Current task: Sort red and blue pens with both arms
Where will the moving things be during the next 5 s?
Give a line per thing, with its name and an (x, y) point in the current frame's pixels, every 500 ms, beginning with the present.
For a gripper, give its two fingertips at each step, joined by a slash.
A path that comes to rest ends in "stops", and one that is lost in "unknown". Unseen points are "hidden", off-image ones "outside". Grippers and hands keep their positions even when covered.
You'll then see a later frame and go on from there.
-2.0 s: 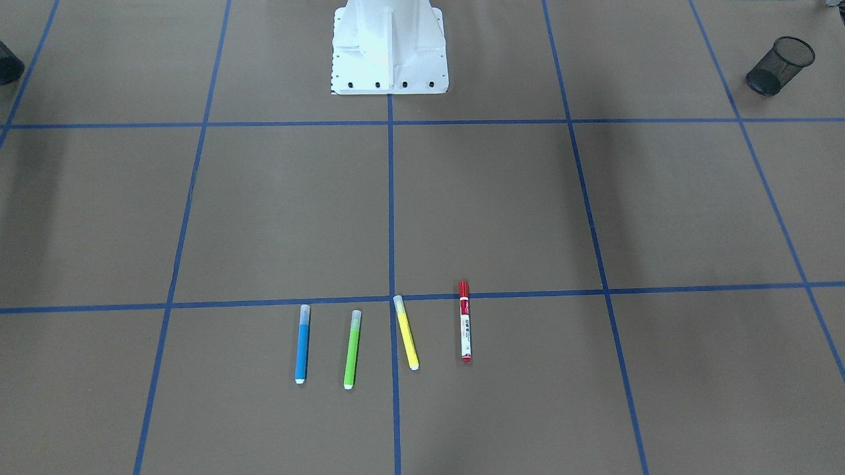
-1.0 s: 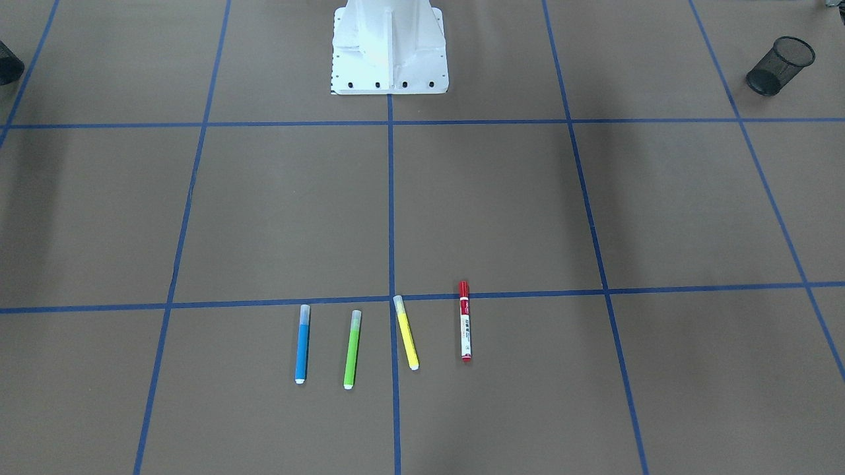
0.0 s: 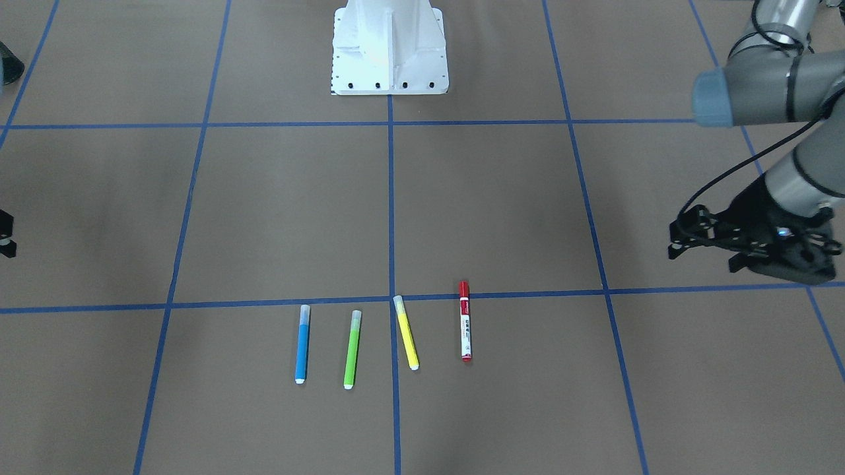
robot's left gripper: (730, 265)/(674, 252) (584, 304)/(531, 293) (508, 311)/(457, 306) (494, 312)/(445, 306) (487, 308)/(440, 302) (479, 307)/(445, 304) (460, 302)/(460, 302) (464, 296)/(464, 296) (474, 298)/(446, 298) stops
robot's right gripper: (10, 251)/outside (77, 266)/(5, 283) (94, 261)/(28, 276) (145, 267)/(83, 281) (160, 285)/(99, 296) (167, 289)/(106, 299) (167, 289)/(106, 299) (169, 285)/(109, 296) stops

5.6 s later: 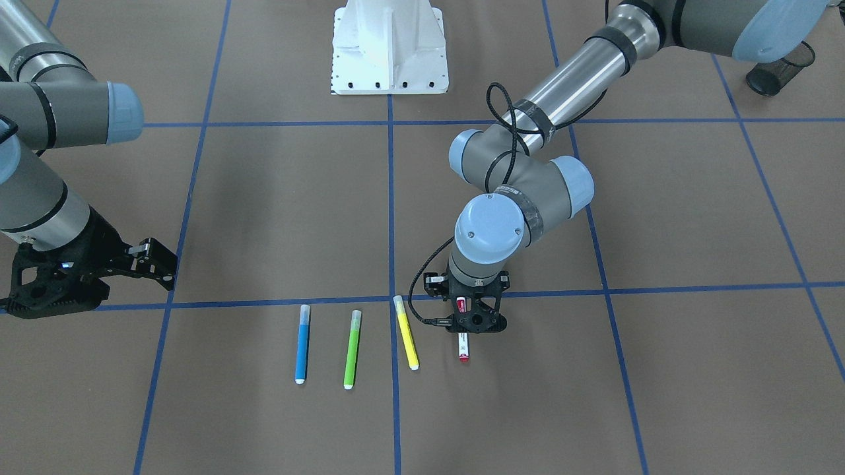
red and white marker: (462, 321) (465, 322) (467, 324) (482, 334) (499, 345) (515, 355) (515, 356) (516, 357) (517, 357) (520, 355) (523, 353)
robot's left gripper: (472, 296)/(444, 296) (470, 296)/(445, 296) (463, 297)/(454, 297) (481, 308)/(473, 308) (501, 320)/(492, 321) (510, 324)/(500, 325) stops
robot's right gripper: (171, 285)/(111, 294) (170, 285)/(111, 294) (170, 286)/(111, 295) (199, 300)/(141, 308) (273, 330)/(217, 337) (309, 338)/(258, 345) (328, 328)/(280, 332) (327, 326)/(285, 329) (320, 327)/(282, 328) (315, 328)/(285, 329) (307, 328)/(296, 328)

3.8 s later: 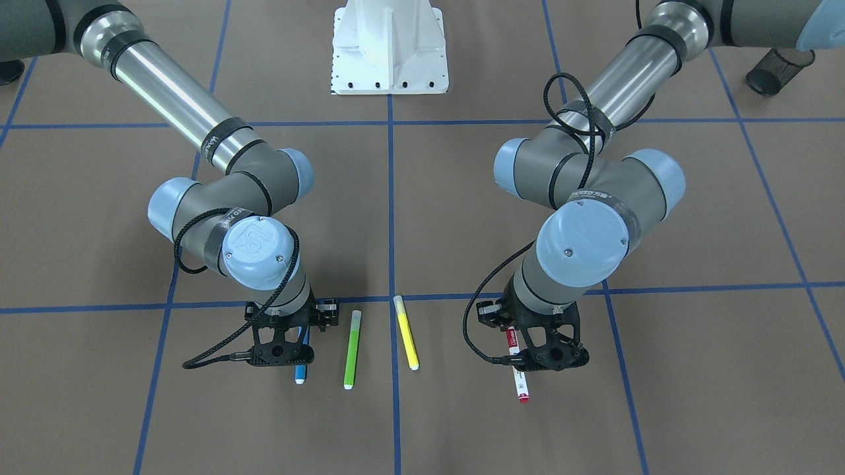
red and white marker: (516, 358) (519, 356) (522, 354) (550, 337) (645, 277) (741, 218) (812, 174) hidden hidden hidden (825, 16)
blue marker: (302, 344) (301, 344) (300, 343) (283, 340) (220, 331) (157, 321) (111, 314) hidden hidden hidden hidden
robot's left gripper: (511, 324)/(502, 325) (511, 324)/(502, 325) (512, 324)/(503, 325) (532, 314)/(523, 315) (620, 259)/(611, 259) (730, 187)/(721, 186) (823, 140)/(814, 139) outside outside outside (821, 2)/(818, 5)
robot's right gripper: (322, 327)/(283, 328) (318, 327)/(283, 328) (310, 328)/(291, 329) (305, 329)/(296, 329) (286, 332)/(276, 332) (208, 316)/(197, 317) (94, 279)/(81, 281) outside outside outside outside

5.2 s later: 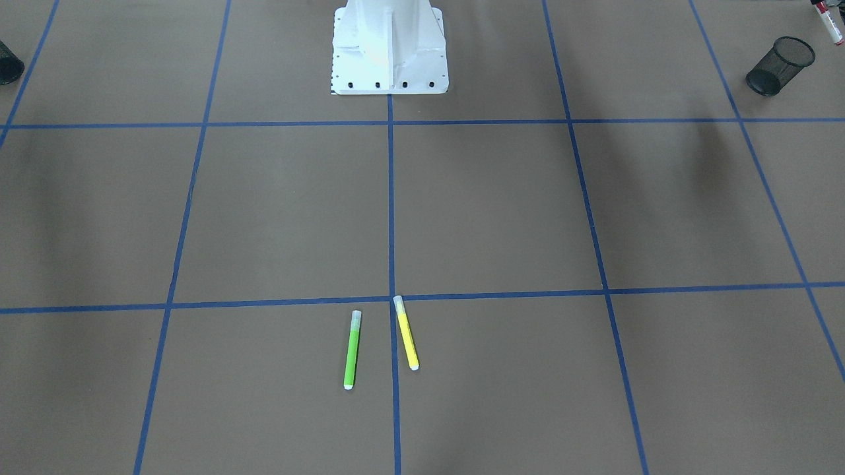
red and white marker: (825, 16) (809, 29) (793, 43) (782, 53) stops
robot's left gripper: outside outside/(793, 4) (787, 5)/(788, 9) (790, 7)/(792, 18) (826, 16)/(831, 36) outside outside outside outside stops

